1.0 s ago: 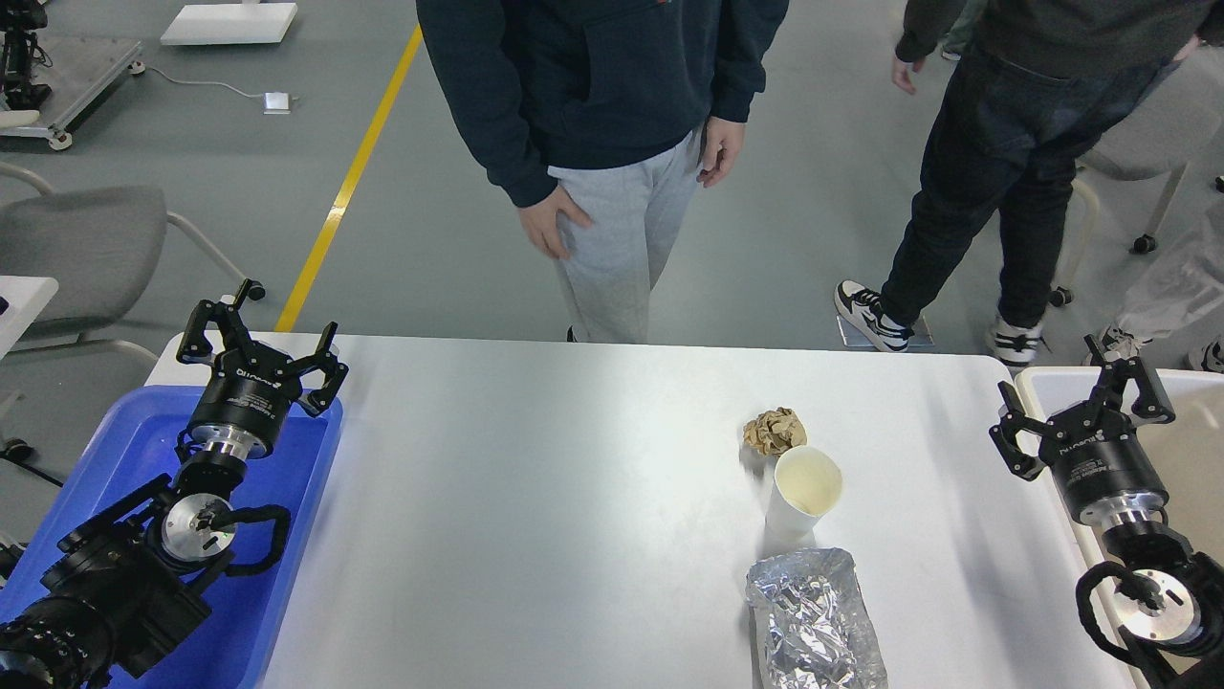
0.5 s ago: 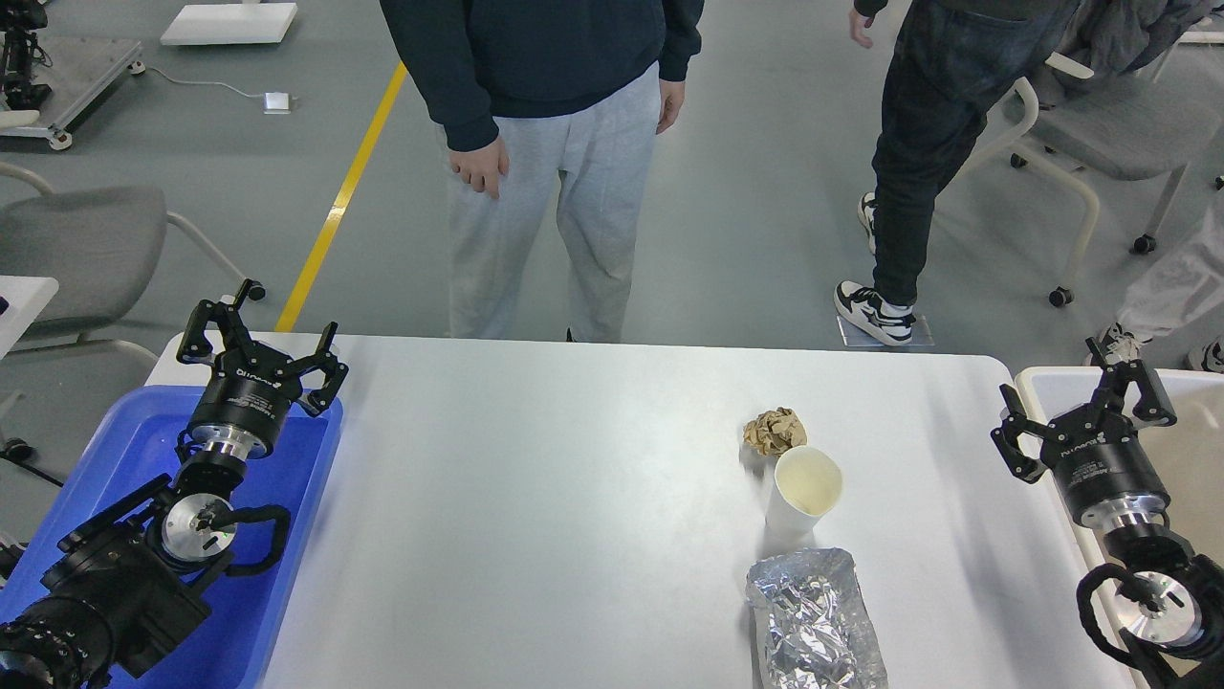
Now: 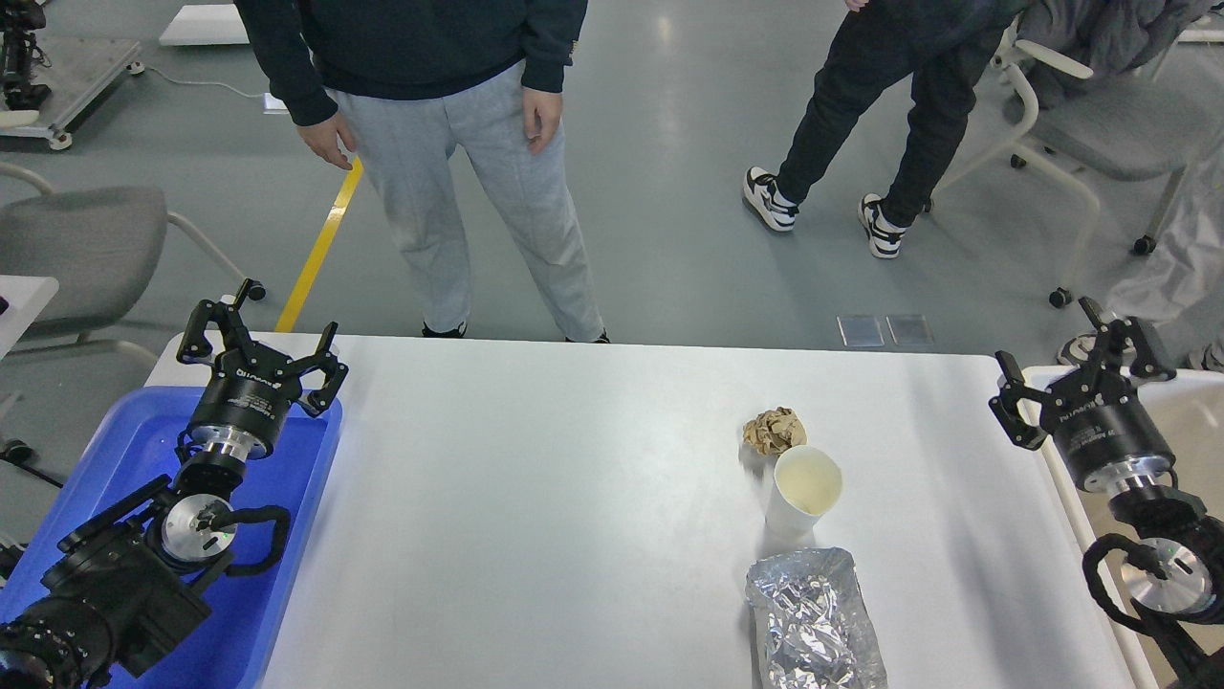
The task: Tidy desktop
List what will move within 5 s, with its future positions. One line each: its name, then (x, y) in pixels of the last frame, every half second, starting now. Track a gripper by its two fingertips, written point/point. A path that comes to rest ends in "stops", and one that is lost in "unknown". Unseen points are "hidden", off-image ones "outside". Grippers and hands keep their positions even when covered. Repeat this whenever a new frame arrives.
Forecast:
white paper cup: (801, 496) (801, 496) (801, 496) (801, 496) (801, 496) (801, 496) (805, 487) (813, 464) (881, 397) (987, 343) (1092, 293)
robot's right gripper: (1096, 291)/(1017, 341) (1043, 258)/(1013, 324) (934, 332)/(972, 373) (851, 422)/(907, 428) (803, 449)/(861, 446) (809, 453)/(854, 450) (817, 460)/(817, 460) (823, 440)/(823, 440) (882, 344)/(882, 344) (951, 261)/(951, 261) (1124, 256)/(1124, 256)

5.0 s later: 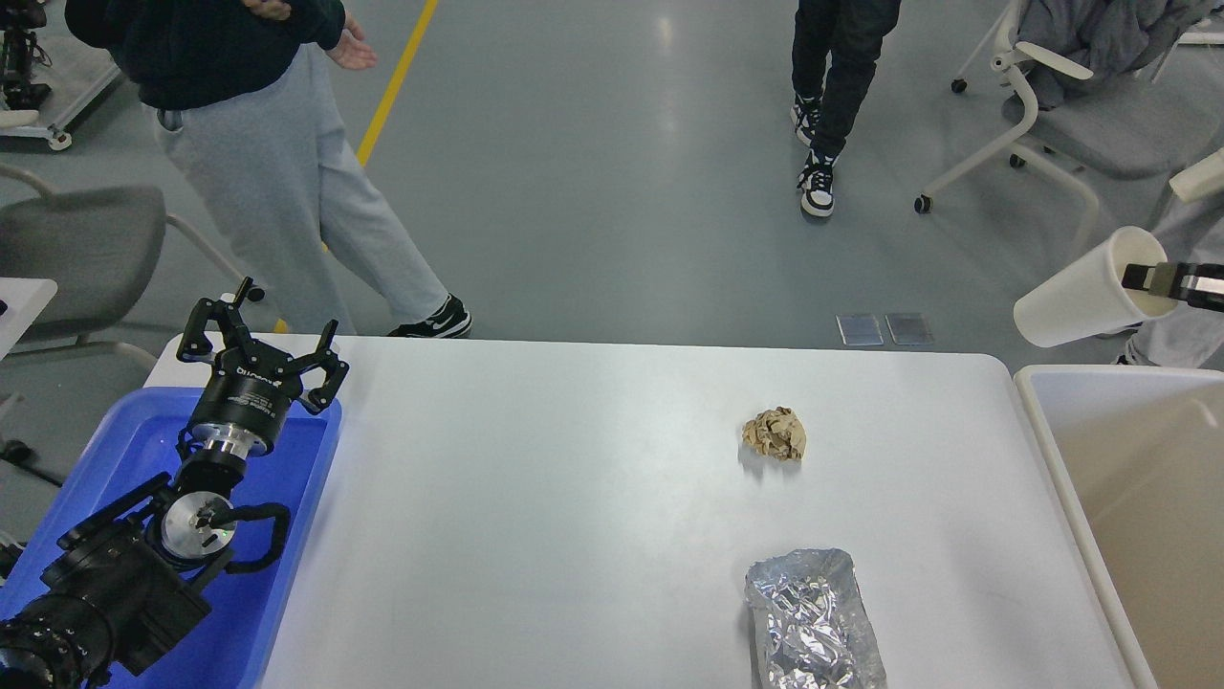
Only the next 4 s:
white paper cup: (1088, 291) (1180, 339) (1216, 409) (1219, 475) hidden hidden hidden hidden hidden
robot's right gripper: (1116, 254)/(1116, 254) outside outside outside outside outside outside outside (1118, 260)/(1051, 321)

